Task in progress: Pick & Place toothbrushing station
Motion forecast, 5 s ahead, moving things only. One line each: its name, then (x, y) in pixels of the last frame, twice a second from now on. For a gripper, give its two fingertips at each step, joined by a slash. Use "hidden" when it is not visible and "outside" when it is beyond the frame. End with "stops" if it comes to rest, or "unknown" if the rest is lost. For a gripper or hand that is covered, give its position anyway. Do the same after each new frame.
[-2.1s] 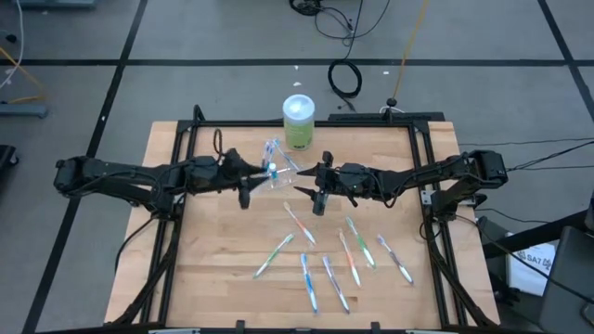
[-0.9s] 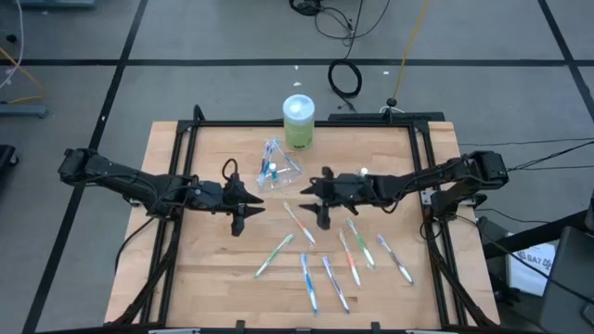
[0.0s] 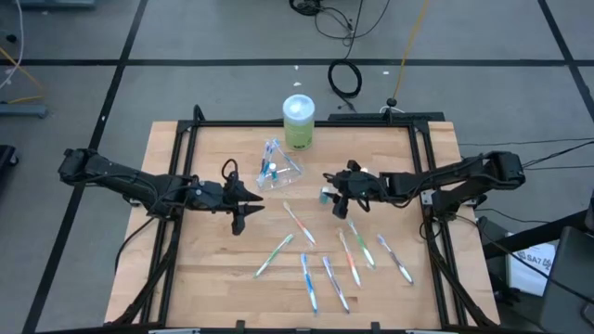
small teal mouthwash bottle: (324, 196) (324, 196) (324, 196) (322, 194) (317, 188) (311, 179) (306, 169) (295, 167) (283, 169) stops
robot's left gripper: (263, 199)/(264, 207) (263, 199)/(264, 207) (263, 199)/(264, 207) (263, 199)/(264, 207) (263, 199)/(264, 207) (263, 199)/(264, 207) (263, 199)/(264, 207) (263, 199)/(264, 207) (264, 194)/(266, 202) (247, 170)/(249, 177) (244, 163)/(247, 170)
robot's right gripper: (323, 193)/(327, 182) (323, 195)/(326, 185) (319, 193)/(322, 186) (320, 192)/(321, 188) (314, 185)/(316, 180) (305, 169)/(306, 164) (303, 163)/(305, 158) (296, 164)/(299, 160) (278, 164)/(280, 159) (280, 156)/(283, 152) (281, 163)/(284, 157)

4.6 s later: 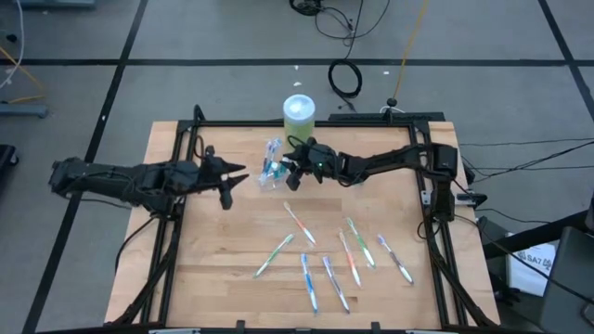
green toothbrush: (360, 242) (360, 242) (360, 242) (360, 242) (360, 242) (360, 242) (357, 238) (340, 220) (323, 202) (311, 186) (299, 170)
robot's right gripper: (280, 160)/(282, 156) (281, 163)/(285, 156) (279, 165)/(285, 154) (297, 171)/(302, 158) (328, 223)/(332, 211) (350, 227)/(358, 218) (350, 226)/(355, 218) (348, 223)/(349, 221) (311, 198)/(312, 196) (304, 154)/(305, 151) (281, 139)/(283, 137)

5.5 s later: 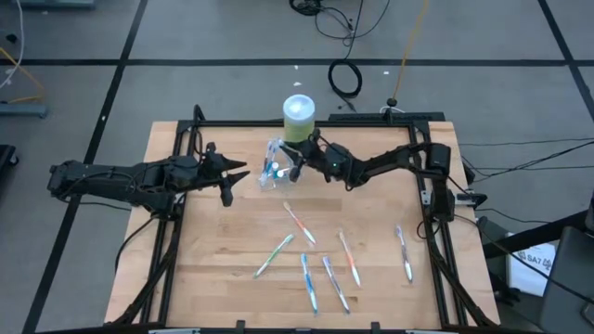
green toothbrush: (273, 256) (273, 256) (273, 256) (273, 256) (273, 256) (273, 256) (273, 256) (273, 254) (273, 247) (269, 226) (261, 189)
robot's left gripper: (247, 164)/(250, 172) (247, 164)/(250, 172) (247, 164)/(250, 172) (245, 168)/(248, 175) (247, 179)/(250, 186) (266, 221)/(267, 228) (278, 241)/(278, 248) (281, 241)/(282, 249) (278, 237)/(279, 244) (278, 238)/(279, 239) (270, 190)/(270, 190)
robot's right gripper: (281, 144)/(283, 142) (285, 144)/(288, 140) (281, 153)/(287, 143) (293, 172)/(299, 161) (324, 176)/(330, 166) (323, 183)/(330, 173) (319, 190)/(325, 179) stops

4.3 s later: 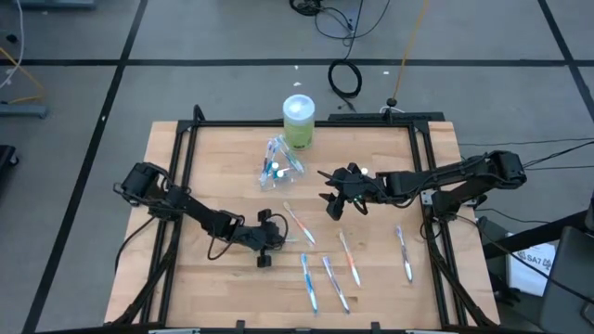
green toothbrush: (272, 241) (264, 204) (256, 166) (266, 156) (271, 156) (272, 161) stops
robot's left gripper: (278, 240)/(278, 241) (276, 217)/(276, 218) (260, 158)/(260, 158) (271, 145)/(271, 145) (273, 147)/(273, 147) (272, 159)/(272, 159) (271, 163)/(271, 163) (269, 164)/(275, 170) (258, 157)/(267, 168) (235, 157)/(243, 168) (235, 158)/(244, 170)
robot's right gripper: (319, 194)/(325, 184) (319, 194)/(325, 184) (315, 192)/(320, 182) (313, 191)/(319, 180) (314, 192)/(319, 181) (314, 192)/(319, 181) (314, 192)/(319, 181) (314, 192)/(319, 181) (319, 195)/(323, 183) (336, 177)/(342, 165) (350, 167)/(359, 155)

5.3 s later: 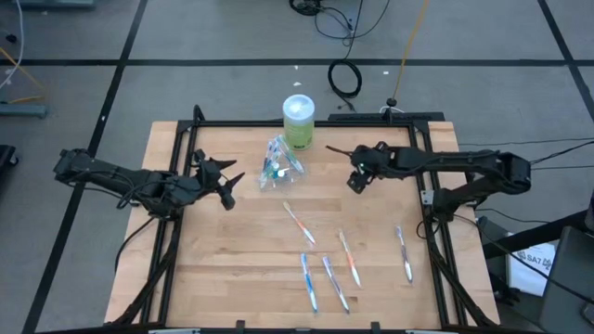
small teal mouthwash bottle: hidden hidden hidden hidden (334, 168) (312, 162) (293, 160) (287, 165) (287, 170) stops
robot's right gripper: (352, 174)/(363, 161) (354, 177)/(365, 167) (354, 180)/(363, 172) (355, 178)/(360, 173) (348, 174)/(351, 171) (307, 159)/(309, 155) (284, 166)/(286, 162) (281, 163)/(283, 159) (285, 173)/(287, 169) (285, 180)/(287, 175) (285, 178)/(289, 168)

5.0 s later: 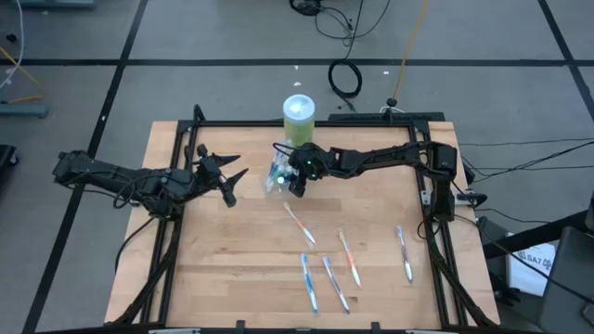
orange toothbrush: (300, 224) (300, 224) (300, 224) (300, 224) (301, 224) (303, 213) (302, 210) (306, 194) (311, 168) (306, 151) (299, 150)
robot's right gripper: (285, 178)/(289, 168) (286, 176)/(290, 165) (294, 209)/(296, 198) (289, 215)/(293, 205) (292, 217)/(295, 209) (292, 211)/(292, 210) (288, 205)/(289, 205) (293, 186)/(293, 185) (298, 159)/(298, 158) (303, 144)/(303, 144) (293, 140)/(293, 140)

